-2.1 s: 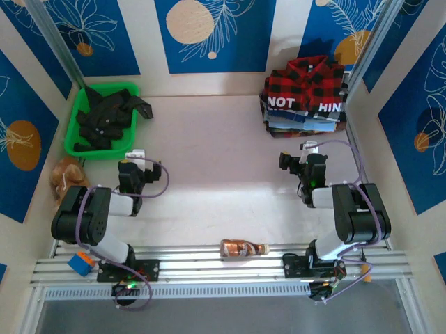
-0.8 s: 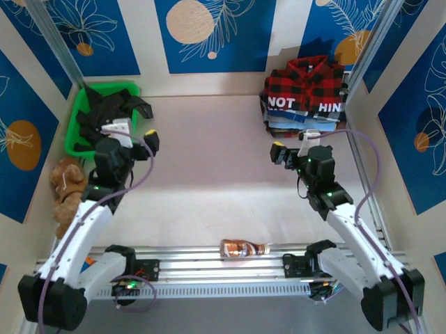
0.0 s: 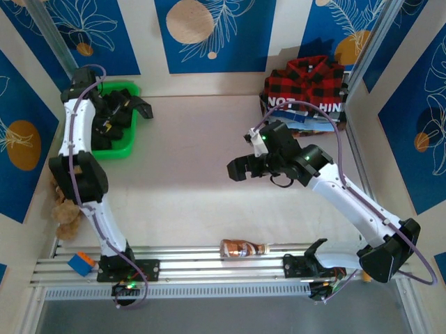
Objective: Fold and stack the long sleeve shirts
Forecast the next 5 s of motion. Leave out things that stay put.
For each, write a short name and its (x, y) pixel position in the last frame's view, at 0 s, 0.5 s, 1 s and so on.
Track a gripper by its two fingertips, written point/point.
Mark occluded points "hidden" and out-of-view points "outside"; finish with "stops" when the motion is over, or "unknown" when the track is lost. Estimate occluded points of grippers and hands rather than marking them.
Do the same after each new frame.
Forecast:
dark gray long sleeve shirt: (108, 118) (108, 118) (113, 109) (119, 99) (160, 119) (224, 159) (232, 159) (232, 159) (232, 159) (230, 158) (223, 159)
robot's left gripper: (111, 125)/(125, 106) (119, 129)/(127, 112) (123, 122)/(125, 113) (121, 88)/(121, 88) (206, 24)/(207, 24) (219, 118)/(240, 111) (158, 145)/(179, 135) (144, 137)/(164, 128) (154, 128)/(160, 125) (155, 105)/(155, 105) (166, 152)/(167, 151)
robot's right gripper: (232, 170)/(254, 163) (239, 179)/(264, 175) (243, 182)/(268, 180) (239, 179)/(264, 177) (270, 146)/(294, 154) (303, 148)/(322, 163) (264, 169)/(286, 175) (258, 171)/(281, 176) (260, 172)/(283, 178) (267, 164)/(288, 173) (278, 151)/(297, 162)

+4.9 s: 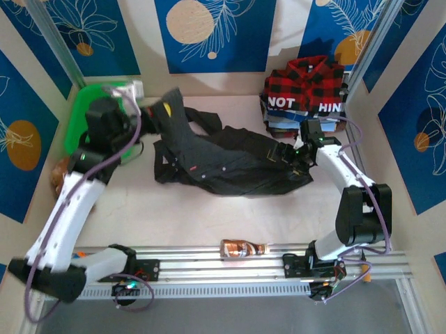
dark gray long sleeve shirt: (225, 154) (217, 172) (215, 179) (214, 180) (214, 181) (214, 177) (215, 169) stops
robot's left gripper: (167, 106)/(168, 106) (148, 209)/(148, 209) (153, 218)/(153, 218) (155, 219)/(155, 219) (155, 219)/(156, 219) (157, 218)/(157, 217) (160, 209)/(161, 208) (166, 202)/(167, 202) (166, 204)/(166, 204) stops
robot's right gripper: (272, 158)/(292, 169) (276, 143)/(295, 154) (218, 149)/(236, 147) (196, 160)/(210, 155) (205, 165)/(213, 162) (210, 163)/(210, 163) (219, 137)/(219, 137) (212, 151)/(219, 149) (211, 156)/(218, 154) (214, 153)/(221, 151) (218, 154)/(219, 154)

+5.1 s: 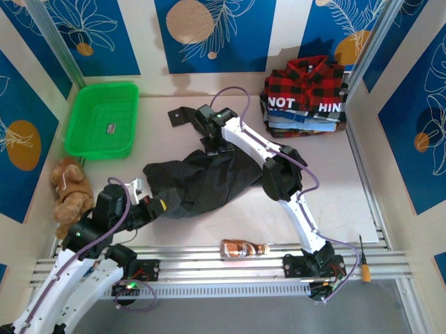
dark gray long sleeve shirt: (215, 172) (215, 171) (221, 179) (231, 196) (238, 201) (233, 192) (216, 167) (205, 151) stops
robot's left gripper: (165, 205)/(165, 205) (165, 207)/(165, 207) (157, 218)/(158, 217) (144, 235)/(157, 223) (173, 186)/(187, 181) (176, 185)/(186, 183) (166, 142)/(178, 135) (149, 141)/(166, 135) (150, 160)/(165, 157) (158, 162)/(163, 161) (159, 164)/(160, 164)
robot's right gripper: (219, 154)/(219, 154) (222, 143)/(222, 143) (266, 163)/(266, 163) (294, 230)/(305, 236) (278, 188)/(294, 196) (265, 190)/(277, 197) (233, 140)/(244, 147) (231, 129)/(247, 135) (227, 158)/(242, 163) (223, 160)/(237, 164) (224, 159)/(237, 164)

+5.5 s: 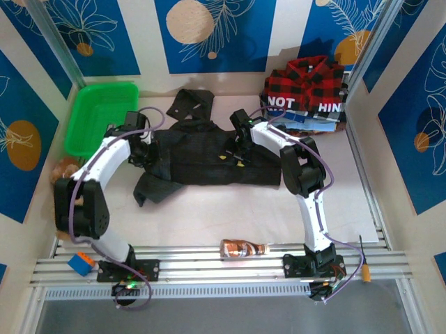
dark gray long sleeve shirt: (207, 152) (205, 157) (206, 163) (204, 168) stops
robot's left gripper: (157, 159)/(158, 159) (156, 214)/(157, 214) (150, 251)/(162, 248) (157, 202)/(172, 197) (162, 180)/(173, 174) (160, 184)/(161, 184) (150, 189)/(151, 189) (143, 189)/(155, 181) (164, 203)/(175, 194) (169, 202)/(174, 199) (164, 207)/(165, 206)
robot's right gripper: (224, 158)/(237, 163) (229, 154)/(242, 160) (242, 154)/(255, 160) (241, 156)/(255, 161) (248, 161)/(262, 165) (250, 160)/(264, 166) (255, 155)/(267, 162) (254, 154)/(267, 162) (246, 153)/(260, 158) (249, 161)/(263, 166) (267, 161)/(281, 167)

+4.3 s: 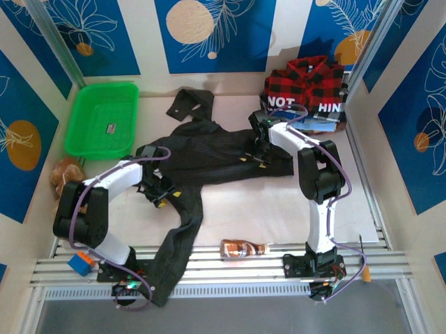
robot's left gripper: (167, 203)/(177, 196) (166, 205)/(167, 205) (165, 206)/(165, 206) (164, 209)/(165, 209) (163, 209)/(163, 209) (159, 195)/(159, 195) (156, 178)/(157, 177) (157, 172)/(157, 171) (151, 167)/(163, 160) (148, 170)/(159, 164) (156, 173)/(166, 169)
robot's right gripper: (246, 159)/(260, 164) (257, 162)/(271, 168) (286, 163)/(300, 172) (283, 180)/(294, 189) (290, 186)/(290, 186) (294, 179)/(294, 179) (295, 163)/(295, 163) (292, 155)/(292, 155) (287, 146)/(295, 151) (269, 152)/(282, 155) (256, 162)/(265, 162)

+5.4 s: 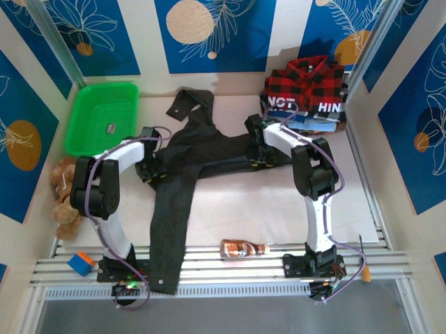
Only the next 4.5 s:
dark gray long sleeve shirt: (199, 170) (204, 176) (210, 182) (215, 182) (219, 177) (224, 173) (225, 172) stops
robot's left gripper: (152, 179)/(162, 176) (142, 205)/(157, 199) (127, 160)/(149, 147) (103, 126)/(127, 109) (95, 133)/(120, 116) (123, 159)/(147, 145) (123, 163)/(145, 149) (117, 155)/(140, 140) (109, 133)/(132, 118) (106, 137)/(130, 122)
robot's right gripper: (257, 165)/(267, 165) (265, 196)/(276, 196) (204, 192)/(217, 186) (168, 244)/(175, 232) (178, 209)/(178, 209) (187, 191)/(197, 186) (176, 226)/(183, 219) (178, 205)/(187, 200) (170, 225)/(180, 215) (171, 236)/(179, 225)

